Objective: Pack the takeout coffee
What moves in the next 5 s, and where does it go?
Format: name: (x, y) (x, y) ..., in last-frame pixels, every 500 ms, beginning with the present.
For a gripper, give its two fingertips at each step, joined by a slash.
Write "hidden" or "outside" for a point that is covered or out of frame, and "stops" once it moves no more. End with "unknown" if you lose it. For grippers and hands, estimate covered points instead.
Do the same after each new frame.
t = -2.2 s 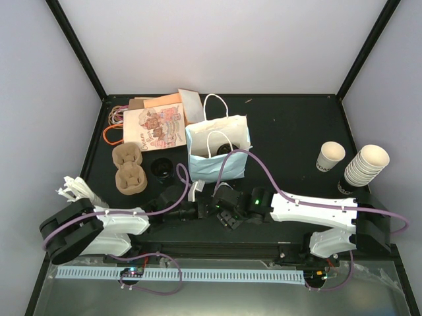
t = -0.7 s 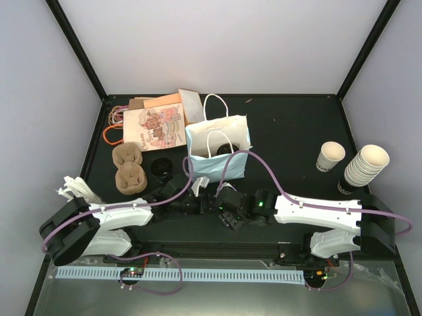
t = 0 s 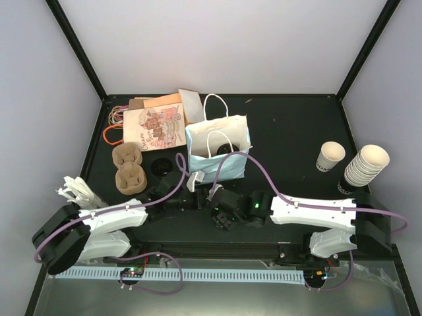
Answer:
left gripper: (218, 195)/(218, 201) (217, 195)/(217, 201) (215, 197)/(215, 204) (213, 200)/(212, 207) (214, 199)/(214, 206) (215, 200)/(214, 207) (215, 200)/(214, 207) (215, 200)/(215, 206) (215, 199)/(215, 206) (213, 200)/(212, 207) (205, 202)/(205, 208)

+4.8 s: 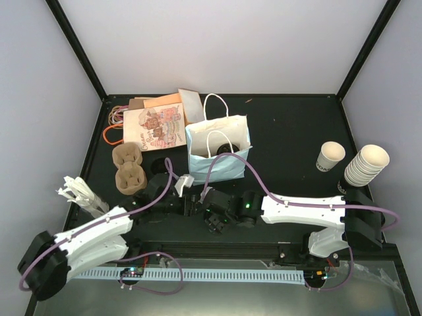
left gripper: (208, 202)/(208, 209) (201, 203)/(201, 208) (201, 205)/(201, 209) (200, 206)/(200, 210) (202, 207)/(202, 211) (210, 203)/(209, 208) (215, 202)/(214, 207) (219, 203)/(218, 208) (220, 206)/(219, 210) (220, 206)/(219, 212) (219, 202)/(218, 210)
right gripper: (205, 217)/(218, 226) (205, 214)/(218, 224) (207, 208)/(219, 219) (207, 207)/(219, 219) (208, 207)/(221, 219) (209, 207)/(222, 219) (210, 208)/(222, 220) (212, 208)/(224, 220) (216, 207)/(228, 219) (227, 196)/(233, 206) (232, 186)/(233, 194)

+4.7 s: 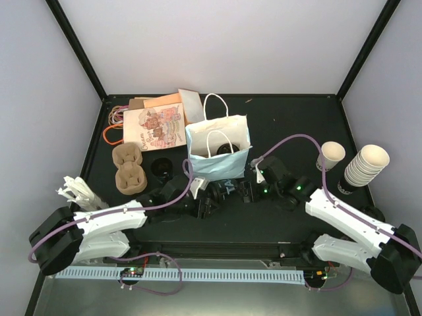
left gripper: (220, 205)/(219, 212) (218, 200)/(217, 208) (219, 195)/(219, 202) (217, 192)/(218, 200) (217, 191)/(217, 199) (215, 191)/(216, 198) (214, 190)/(215, 198) (214, 191)/(216, 199) (216, 189)/(217, 197) stops
right gripper: (235, 188)/(236, 196) (230, 184)/(230, 192) (232, 180)/(233, 188) (235, 178)/(237, 186) stops

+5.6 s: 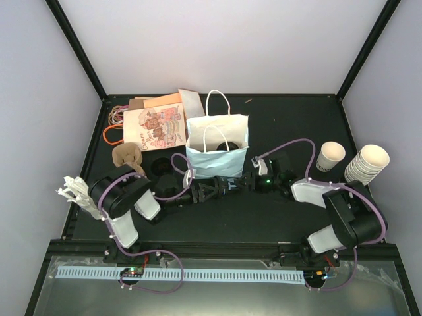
black lidded coffee cup: (228, 185) (223, 187) (213, 201) (209, 205) stops
left gripper: (217, 186)/(218, 194) (216, 184)/(216, 196) (218, 200)/(209, 209) (218, 205)/(206, 214) (218, 204)/(206, 215) (218, 203)/(206, 214) (219, 202)/(206, 213) (214, 200)/(204, 210) (196, 195)/(196, 199) (195, 203)/(195, 207) (197, 209)/(197, 213)
right gripper: (239, 177)/(240, 186) (243, 179)/(243, 186) (241, 184)/(242, 190) (240, 188)/(241, 193) (241, 190)/(241, 195) (240, 191)/(240, 196) (238, 191)/(239, 197) (236, 193)/(237, 198) (220, 191)/(222, 201) (215, 197)/(220, 210) (206, 200)/(214, 215)

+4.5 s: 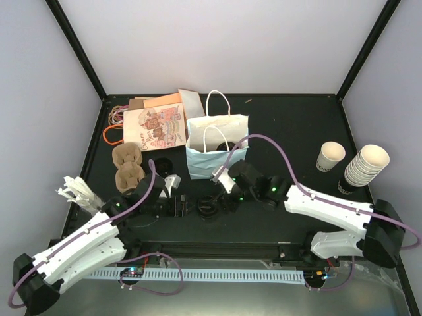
left gripper: (194, 204)/(194, 208) (197, 209)/(197, 213) (198, 211)/(198, 214) stops
right gripper: (214, 197)/(220, 211) (206, 200)/(214, 215) (203, 201)/(212, 216) stops

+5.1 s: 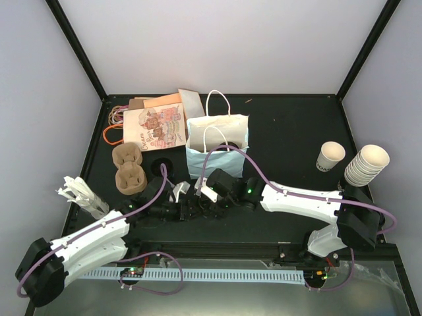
black lidded coffee cup: (209, 203) (210, 202) (210, 201) (212, 199) (219, 198) (226, 197) stops
left gripper: (201, 210)/(200, 214) (202, 209)/(202, 213) (201, 207)/(200, 211) (195, 203)/(195, 207) (193, 201)/(193, 204) (194, 200)/(194, 203) (195, 200)/(195, 203) (195, 200)/(195, 203) (196, 200)/(196, 203) (196, 200)/(196, 203) (194, 195)/(194, 199)
right gripper: (200, 201)/(213, 215) (201, 200)/(216, 213) (201, 199)/(216, 212) (203, 197)/(218, 210) (210, 196)/(225, 209) (216, 195)/(231, 208) (216, 196)/(231, 208) (216, 197)/(231, 209) (217, 195)/(231, 207) (219, 192)/(231, 206) (220, 188)/(231, 202)

